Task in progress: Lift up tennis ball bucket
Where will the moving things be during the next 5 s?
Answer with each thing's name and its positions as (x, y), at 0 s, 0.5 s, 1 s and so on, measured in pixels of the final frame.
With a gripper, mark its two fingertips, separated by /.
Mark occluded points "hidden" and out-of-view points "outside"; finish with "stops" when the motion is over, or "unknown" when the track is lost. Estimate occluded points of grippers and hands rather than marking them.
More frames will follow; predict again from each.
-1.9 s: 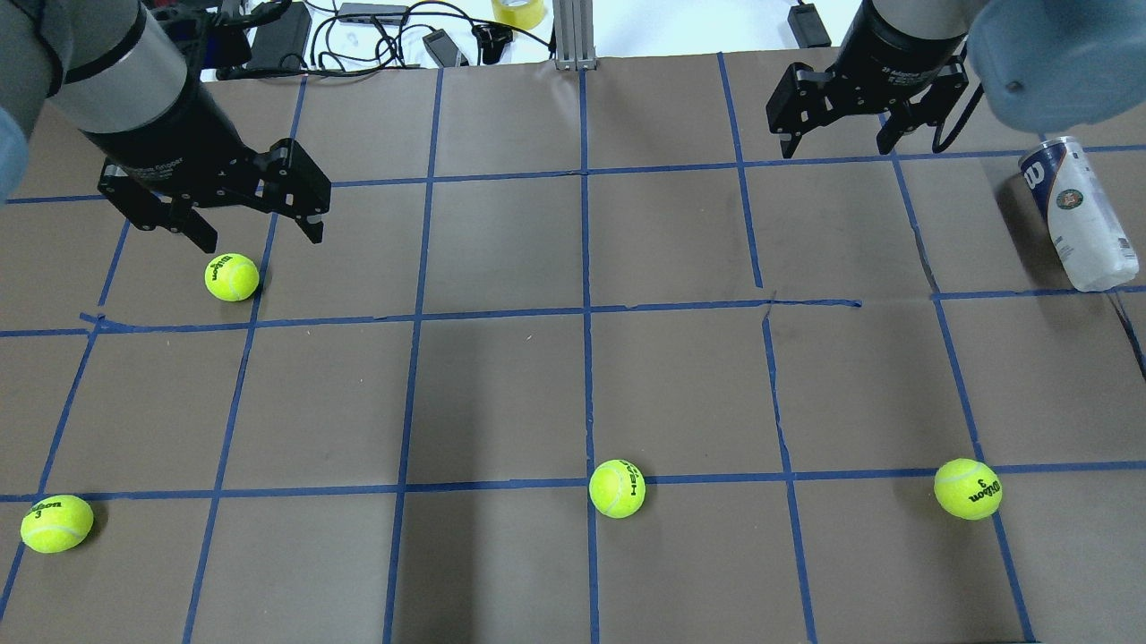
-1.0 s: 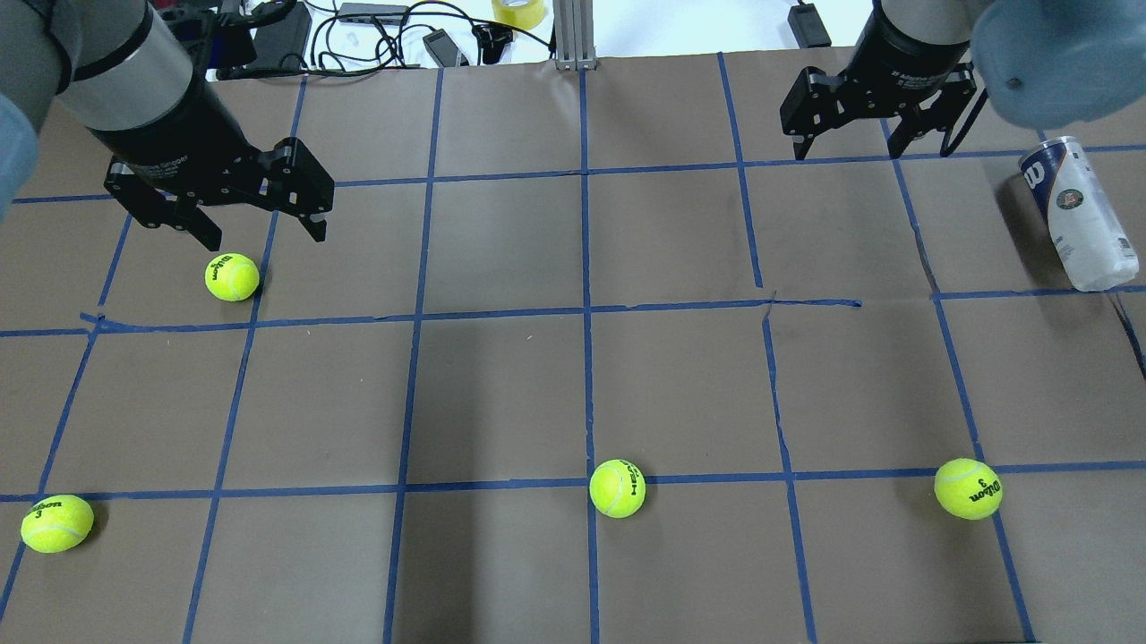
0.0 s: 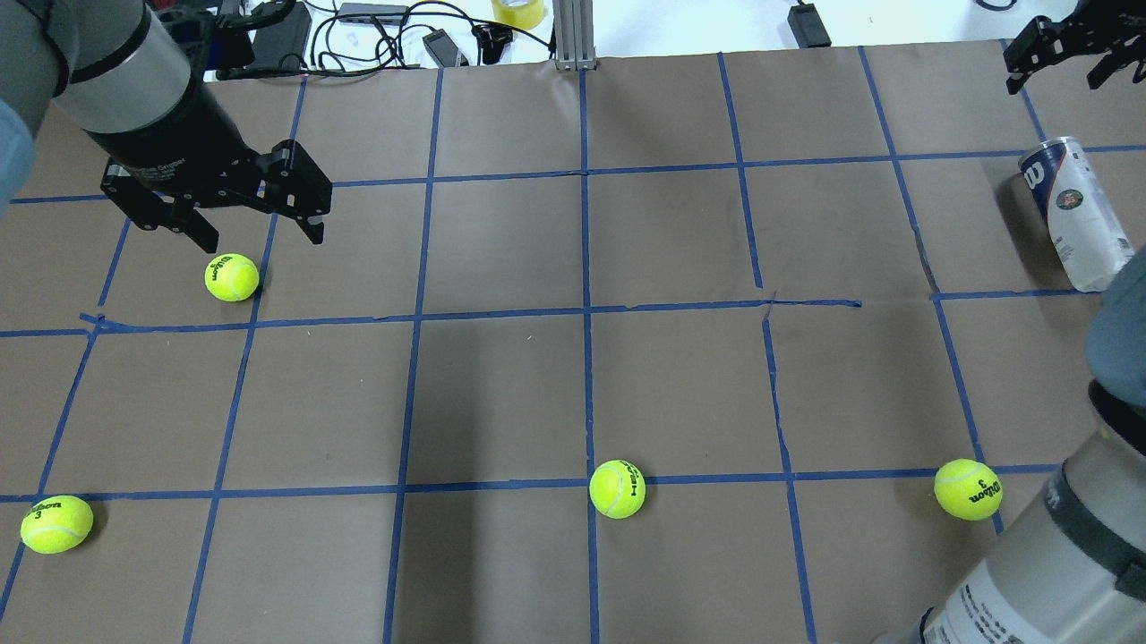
white and navy tennis ball can: (1078, 213) (1078, 213) (1078, 213) (1078, 213) (1072, 195) (1065, 176) (1032, 156) (886, 133) (759, 131) (633, 193) (579, 246)
robot's left gripper: (219, 244)/(316, 235) (217, 245)/(315, 237) (215, 246)/(313, 238) (212, 247)/(311, 239) (210, 247)/(308, 240) (204, 249)/(303, 242) (198, 249)/(298, 241) (160, 242)/(259, 230) (126, 246)/(224, 230) stops
robot's right gripper: (1017, 85)/(1091, 80) (1038, 126)/(1100, 123) (1026, 147)/(1084, 142) (1018, 161)/(1074, 156) (1015, 165)/(1069, 160) (1026, 151)/(1073, 145) (959, 97)/(1004, 83) (797, 100)/(832, 72) (663, 129)/(685, 88) (546, 210)/(554, 164) (490, 278)/(495, 231)

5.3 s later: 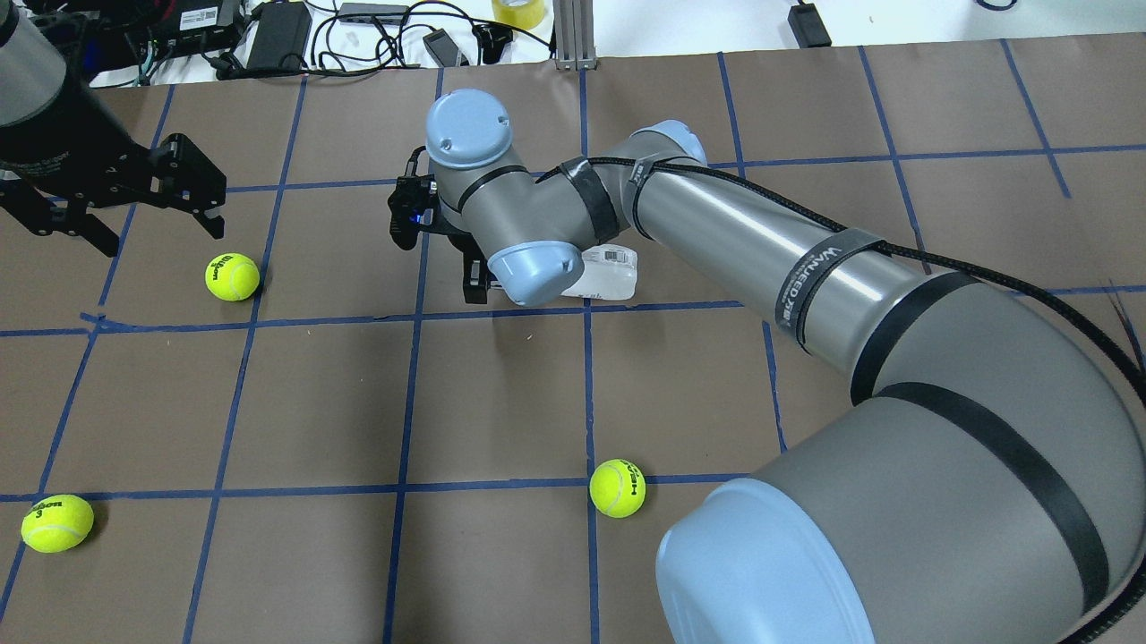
robot's left gripper: (117, 247)/(215, 231) (117, 247)/(215, 231) (121, 248)/(218, 231) (131, 250)/(226, 233) (223, 244)/(299, 221) (334, 242)/(390, 214) (409, 256)/(456, 231) (445, 267)/(485, 240) (461, 276)/(501, 252) (478, 278)/(514, 257) (493, 249)/(503, 242)
robot's right gripper: (480, 292)/(485, 244) (474, 291)/(476, 238) (468, 279)/(473, 221) (538, 205)/(558, 146) (752, 153)/(792, 103) (858, 145)/(933, 112) (819, 116)/(913, 100) (814, 124)/(913, 113) (824, 125)/(928, 123) (823, 142)/(926, 145) (822, 151)/(924, 153)

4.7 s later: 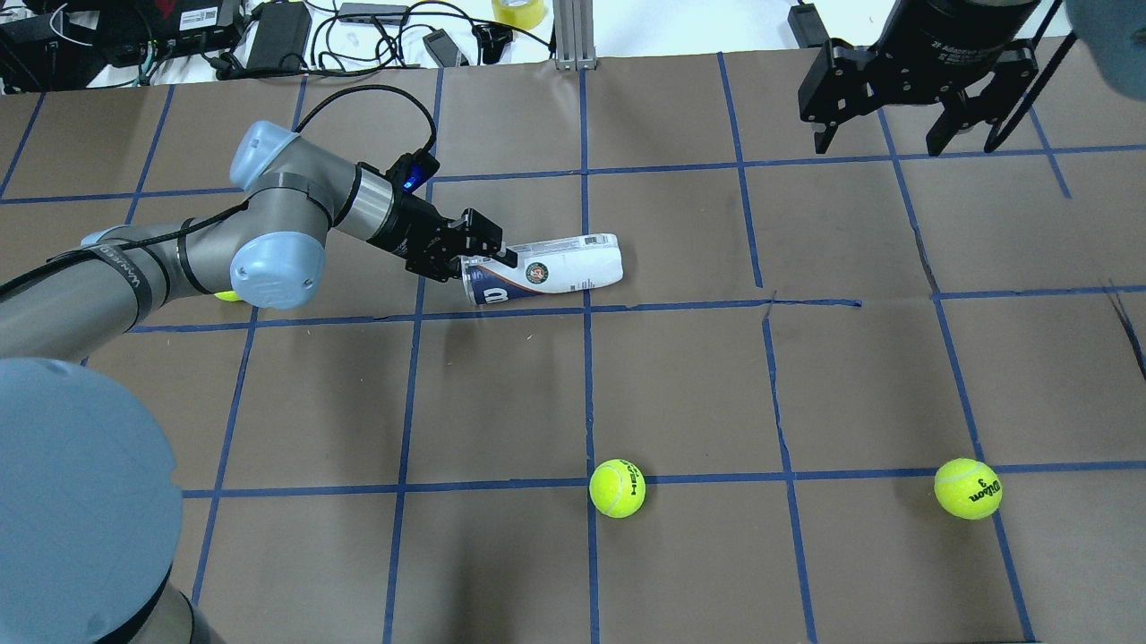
white and navy tennis ball can: (543, 267) (541, 253) (500, 179) (483, 184) (466, 189) (464, 189) (473, 186) stops
robot's left gripper: (486, 275)/(512, 259) (493, 222)/(498, 217) (481, 137)/(483, 135) (463, 143)/(467, 142) (458, 173)/(462, 174) (476, 175)/(479, 176) (482, 179)/(487, 180) (473, 174)/(513, 187) (451, 159)/(522, 171) (368, 132)/(450, 135) (264, 159)/(353, 154)

